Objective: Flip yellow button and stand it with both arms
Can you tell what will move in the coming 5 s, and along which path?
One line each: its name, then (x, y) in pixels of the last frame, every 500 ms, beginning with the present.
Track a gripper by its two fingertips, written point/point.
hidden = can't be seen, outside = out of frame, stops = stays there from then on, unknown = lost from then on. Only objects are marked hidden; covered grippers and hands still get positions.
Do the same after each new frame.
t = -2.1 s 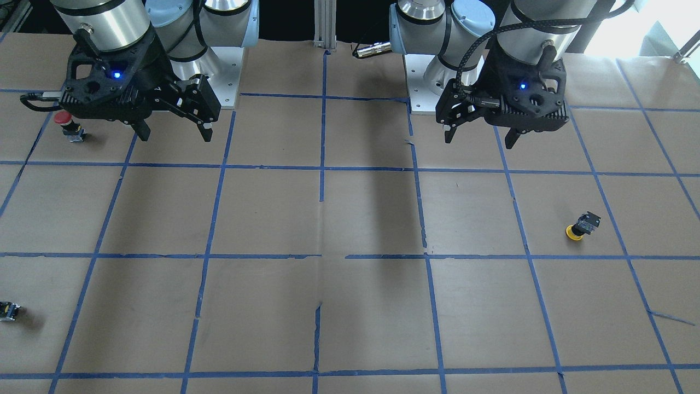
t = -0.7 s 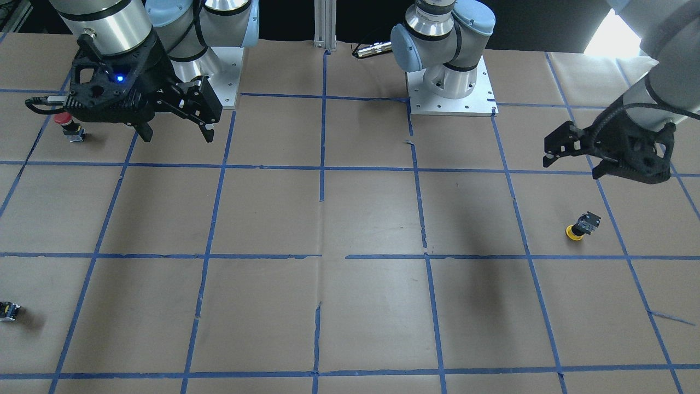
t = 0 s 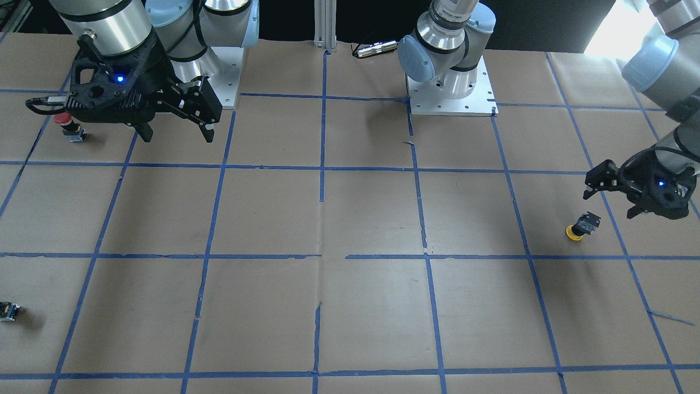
yellow push button: (583, 227) (583, 227) (583, 227) (583, 227) (553, 204) (512, 175) (445, 138) (401, 118) (357, 97) (313, 77) (312, 72)
robot's left gripper: (624, 222)/(585, 205) (606, 228)/(570, 211) (596, 231)/(569, 217) (596, 227)/(580, 219) (579, 216)/(564, 206) (518, 175)/(505, 162) (445, 139)/(439, 122) (370, 111)/(366, 90) (320, 91)/(319, 70) (313, 83)/(314, 60) (312, 79)/(313, 55)
robot's right gripper: (209, 139)/(153, 139) (209, 139)/(153, 138) (209, 139)/(153, 138) (210, 138)/(153, 138) (210, 138)/(154, 138) (209, 139)/(153, 139) (198, 138)/(151, 136) (208, 105)/(186, 100) (240, 70)/(234, 60) (279, 71)/(266, 58) (283, 85)/(274, 70)

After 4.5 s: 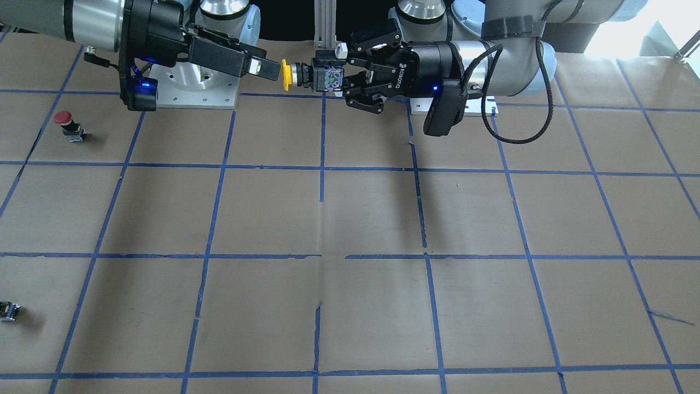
yellow push button: (313, 77) (312, 72) (312, 69) (312, 70) (311, 70) (311, 69) (286, 84) (260, 100) (230, 115) (177, 128) (124, 140)
robot's left gripper: (313, 83)/(314, 60) (312, 79)/(313, 55) (312, 76)/(313, 52) (312, 76)/(313, 52) (312, 77)/(313, 53) (312, 78)/(314, 53) (321, 90)/(326, 40) (359, 104)/(354, 56) (428, 126)/(407, 90) (497, 146)/(460, 121) (519, 150)/(472, 134)
robot's right gripper: (279, 71)/(266, 58) (283, 84)/(274, 70) (293, 83)/(284, 72) (300, 72)/(289, 63) (305, 68)/(298, 64) (305, 62)/(299, 59) (303, 62)/(297, 59) (277, 85)/(268, 83) (231, 111)/(217, 109) (187, 121)/(168, 124) (119, 136)/(100, 144)

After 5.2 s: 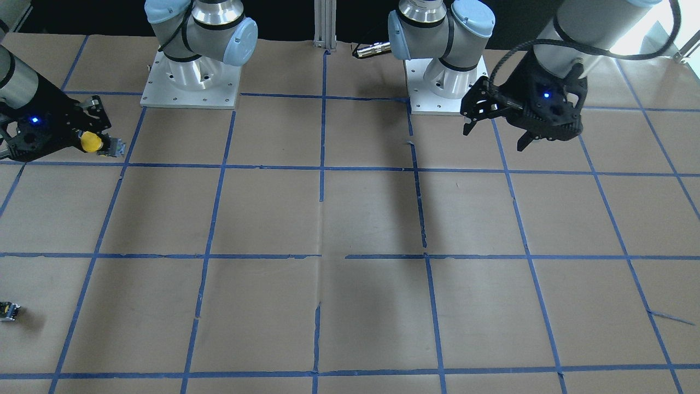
yellow push button: (103, 144) (61, 169) (31, 188) (29, 195) (33, 200) (40, 203) stops
robot's left gripper: (509, 144)/(459, 131) (498, 136)/(446, 125) (500, 134)/(448, 124) stops
robot's right gripper: (97, 143)/(77, 152) (55, 159)/(38, 172) (33, 185)/(23, 202) (25, 191)/(21, 206) (28, 196)/(26, 210) (33, 196)/(33, 209) (28, 187)/(24, 217) (8, 181)/outside (21, 171)/(2, 216) (94, 161)/(62, 209) (154, 155)/(101, 191)

